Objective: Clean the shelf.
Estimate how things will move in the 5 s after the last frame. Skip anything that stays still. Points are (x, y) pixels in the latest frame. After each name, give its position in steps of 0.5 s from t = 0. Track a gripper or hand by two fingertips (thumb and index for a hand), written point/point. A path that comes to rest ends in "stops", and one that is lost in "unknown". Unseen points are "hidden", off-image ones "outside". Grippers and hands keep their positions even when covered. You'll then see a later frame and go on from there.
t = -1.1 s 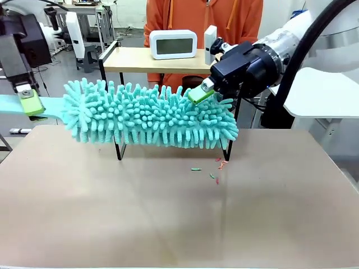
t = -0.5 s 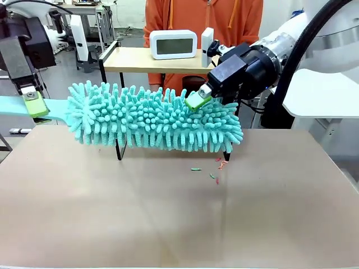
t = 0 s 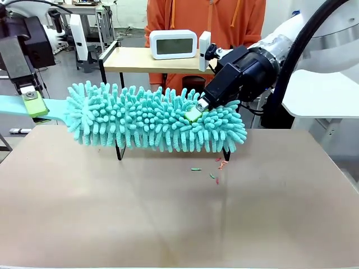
turquoise microfiber duster: (121, 115) (123, 118) (127, 126) (196, 83) (300, 32) (336, 46) (332, 77) (328, 95) (327, 95) (315, 86) (278, 59)
hand on the right: outside outside outside outside (232, 118)/(236, 126) (249, 107)/(249, 118) (292, 83)/(282, 100) (313, 72)/(300, 88) (303, 80)/(296, 88) (287, 79)/(281, 87) (259, 68)/(255, 76)
robot's left gripper: (41, 117)/(44, 121) (30, 98)/(49, 126) (26, 82)/(44, 110) outside outside/(5, 62) outside outside outside outside outside (30, 56)/(40, 92)
robot's right gripper: (186, 126)/(186, 124) (186, 128)/(186, 122) (190, 132)/(191, 126) (246, 101)/(248, 95) outside outside (355, 112)/(357, 106) (358, 109)/outside (356, 110)/(358, 101) (352, 118)/outside (310, 116)/(319, 79)

